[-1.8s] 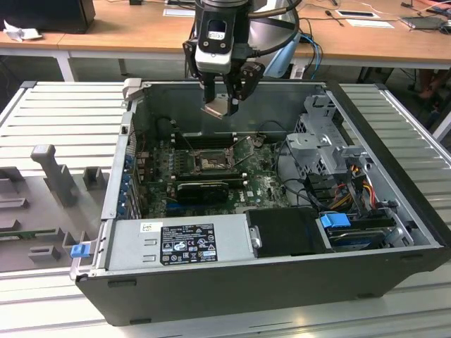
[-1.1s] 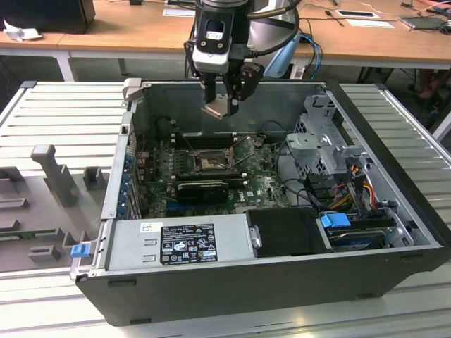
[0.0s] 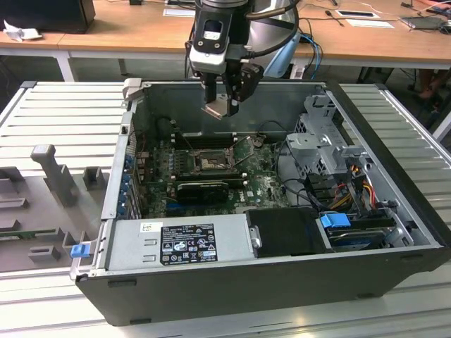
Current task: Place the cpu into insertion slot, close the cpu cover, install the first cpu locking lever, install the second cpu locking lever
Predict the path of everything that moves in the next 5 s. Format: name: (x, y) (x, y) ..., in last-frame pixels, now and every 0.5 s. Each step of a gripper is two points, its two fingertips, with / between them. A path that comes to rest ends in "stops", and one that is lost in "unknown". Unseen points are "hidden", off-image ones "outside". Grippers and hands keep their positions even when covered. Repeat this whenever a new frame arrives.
gripper: (231, 115)/(213, 104) (231, 115)/(213, 104) (231, 116)/(214, 104) (231, 117)/(215, 105) (230, 117)/(215, 105) (230, 119)/(217, 105) (230, 120)/(218, 106) (229, 121)/(220, 107) (229, 123)/(220, 109) stops

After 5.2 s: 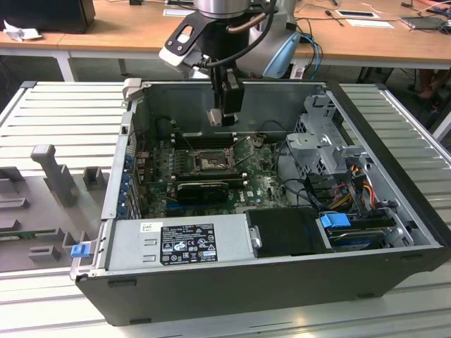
square silver CPU: (221, 117) (221, 119) (221, 122) (221, 125) (221, 126) (221, 127) (221, 128) (221, 129) (221, 131) (220, 133) (220, 135)
gripper: (227, 126)/(221, 111) (226, 127)/(222, 112) (226, 132)/(222, 117) (225, 134)/(222, 119) (225, 135)/(221, 120) (225, 136)/(221, 121) (225, 137)/(221, 122) (225, 138)/(221, 123) (225, 139)/(221, 124) (225, 141)/(221, 126) (224, 144)/(221, 129)

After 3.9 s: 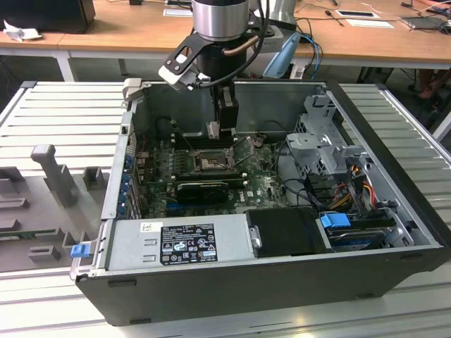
square silver CPU: (221, 130) (220, 133) (220, 135) (220, 137) (219, 139) (219, 140) (219, 141) (218, 144) (218, 146) (217, 150) (217, 151)
gripper: (225, 139)/(221, 124) (225, 140)/(221, 125) (224, 143)/(221, 128) (224, 147)/(221, 132) (223, 148)/(221, 133) (223, 149)/(221, 134) (223, 150)/(221, 134) (222, 152)/(220, 137) (222, 155)/(220, 140) (221, 160)/(219, 145) (220, 159)/(219, 144)

